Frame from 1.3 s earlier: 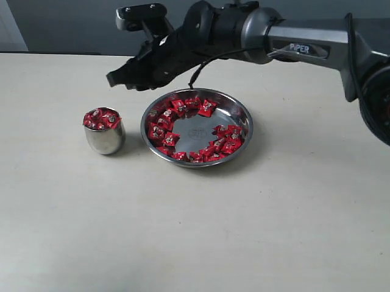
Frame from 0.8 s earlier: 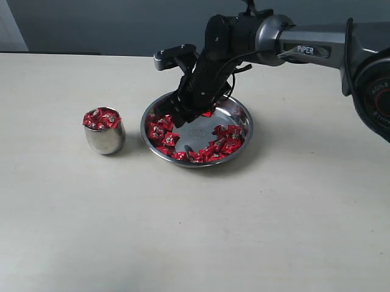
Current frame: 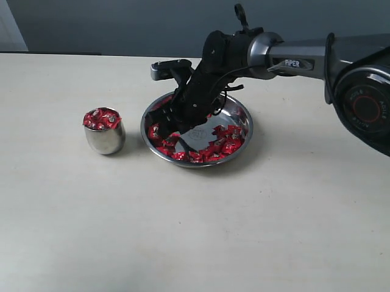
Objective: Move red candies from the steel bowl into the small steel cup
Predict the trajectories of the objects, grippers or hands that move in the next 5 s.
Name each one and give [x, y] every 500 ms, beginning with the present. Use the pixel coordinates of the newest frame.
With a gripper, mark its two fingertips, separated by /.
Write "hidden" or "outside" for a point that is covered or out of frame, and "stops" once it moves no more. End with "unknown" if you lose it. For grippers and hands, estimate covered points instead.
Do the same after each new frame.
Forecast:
red wrapped candy: [171, 140] [170, 141] [170, 140] [174, 137] [173, 138] [171, 139] [168, 140] [162, 138] [154, 122] [146, 104] hidden
robot's right gripper: [157, 136]/[177, 131] [163, 140]/[171, 138] [161, 123]/[166, 122] [159, 106]/[165, 105] [163, 131]/[177, 127] [162, 136]/[181, 130] [163, 142]/[181, 136] [166, 142]/[171, 140] [163, 126]/[168, 124] [124, 102]/[130, 100] [100, 97]/[107, 95]

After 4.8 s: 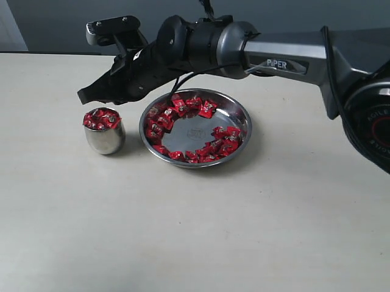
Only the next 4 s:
robot's right gripper: [101, 97]/[108, 95] [98, 103]/[104, 102] [98, 107]/[105, 105] [94, 103]/[110, 98] [230, 66]/[230, 66] outside outside outside outside

